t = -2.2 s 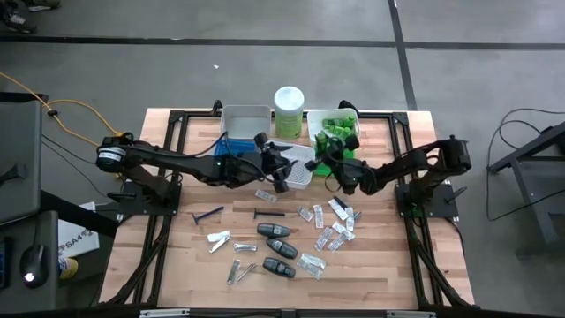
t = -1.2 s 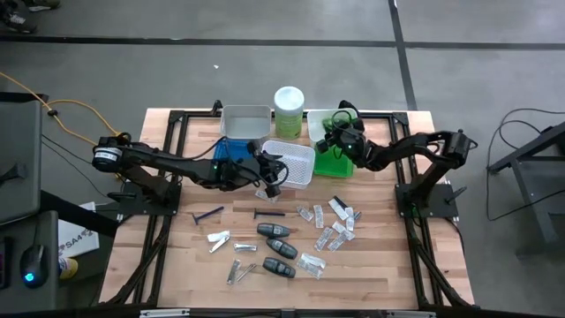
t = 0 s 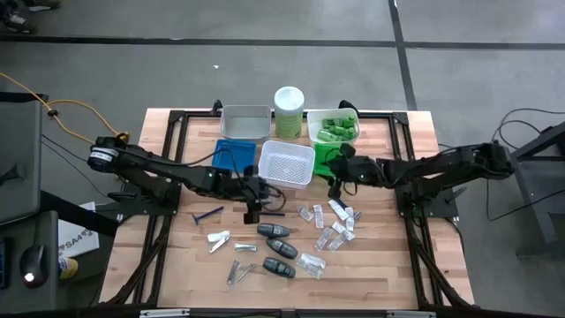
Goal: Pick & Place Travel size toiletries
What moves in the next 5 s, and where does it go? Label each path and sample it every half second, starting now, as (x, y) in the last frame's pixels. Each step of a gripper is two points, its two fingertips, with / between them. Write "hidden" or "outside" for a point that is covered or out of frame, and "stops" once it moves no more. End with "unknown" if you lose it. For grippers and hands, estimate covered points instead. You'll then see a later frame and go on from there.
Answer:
robot's left gripper: (270, 191)/(270, 202) (268, 210)/(265, 227) (269, 221)/(264, 238) (273, 224)/(268, 240) (274, 220)/(268, 241) (273, 220)/(268, 239) (272, 220)/(267, 239) (270, 221)/(265, 237) (272, 222)/(268, 237) (271, 226)/(268, 238) (277, 212)/(274, 224)
robot's right gripper: (317, 173)/(320, 164) (317, 188)/(319, 178) (318, 192)/(319, 182) (318, 193)/(320, 183) stops

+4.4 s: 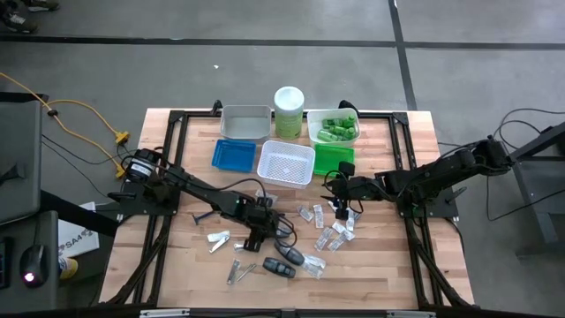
dark gray bottle: (275, 231) hidden hidden hidden (283, 170) stops
robot's left gripper: (271, 226)/(268, 237) (276, 218)/(273, 229) (280, 181)/(279, 192) (277, 157)/(277, 169) (276, 157)/(277, 171) (273, 161)/(274, 176) (276, 207)/(272, 223) (281, 240)/(275, 261) (280, 252)/(274, 274) (280, 256)/(274, 277) (279, 261)/(276, 273)

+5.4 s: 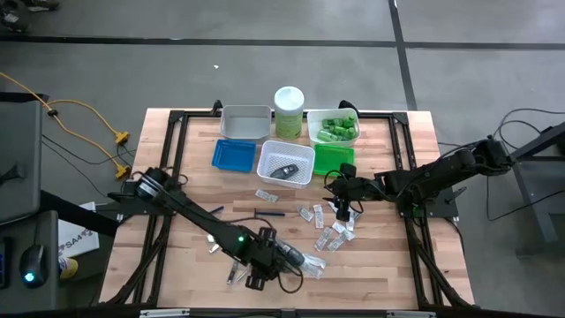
dark gray bottle: (289, 253) (289, 253) (289, 253) (289, 253) (289, 253) (289, 253) (289, 253) (289, 253) hidden hidden (297, 154)
dark gray bottle: (277, 263) (290, 217) (289, 171) (290, 174) (290, 178) (290, 178) (290, 178) (290, 178) (290, 178) hidden (290, 178)
robot's left gripper: (275, 256)/(272, 269) (285, 192)/(284, 204) (281, 157)/(282, 168) (282, 158)/(283, 176) (284, 194)/(280, 211) (293, 229)/(284, 248) (294, 239)/(284, 260) (292, 245)/(285, 260) (288, 241)/(282, 252) (288, 173)/(285, 185) (280, 150)/(280, 162)
robot's right gripper: (323, 197)/(324, 188) (320, 197)/(322, 187) (321, 205)/(322, 196) (321, 209)/(322, 200) stops

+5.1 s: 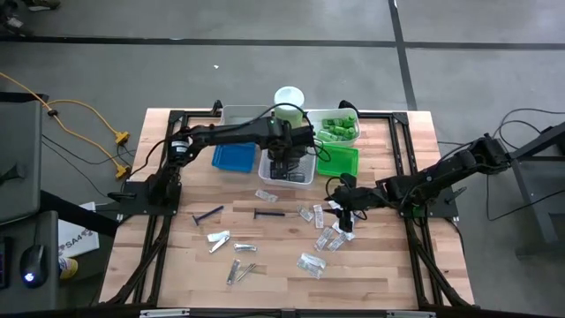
robot's left gripper: (280, 151)/(280, 163) (281, 153)/(281, 166) (272, 156)/(273, 171) (264, 176)/(265, 192) (239, 183)/(243, 197) (212, 201)/(221, 213) (199, 210)/(210, 220) (203, 214)/(209, 221) (204, 214)/(208, 218) stops

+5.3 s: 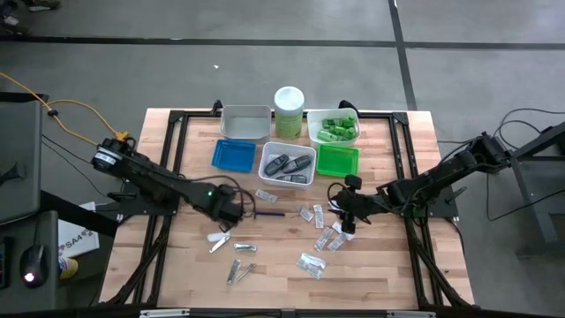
robot's left gripper: (217, 209)/(218, 210) (243, 152)/(244, 154) (240, 124)/(240, 125) (242, 122)/(243, 126) (241, 129)/(244, 137) (252, 171)/(253, 180) (263, 197)/(262, 206) (267, 209)/(266, 218) (265, 209)/(265, 217) (259, 210)/(260, 218) (257, 215)/(257, 216)

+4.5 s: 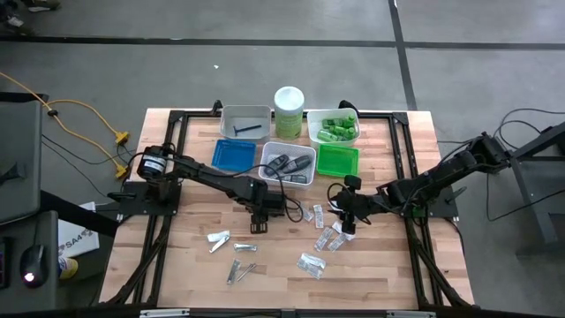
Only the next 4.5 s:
blue disposable razor: (268, 213) hidden hidden hidden hidden (252, 129) stops
robot's left gripper: (259, 210)/(260, 218) (257, 215)/(257, 216) (252, 198)/(252, 200) (241, 146)/(241, 147) (238, 118)/(239, 121) (239, 117)/(241, 123) (234, 113)/(238, 120) (239, 143)/(243, 151) (241, 163)/(244, 171) (238, 167)/(240, 175)

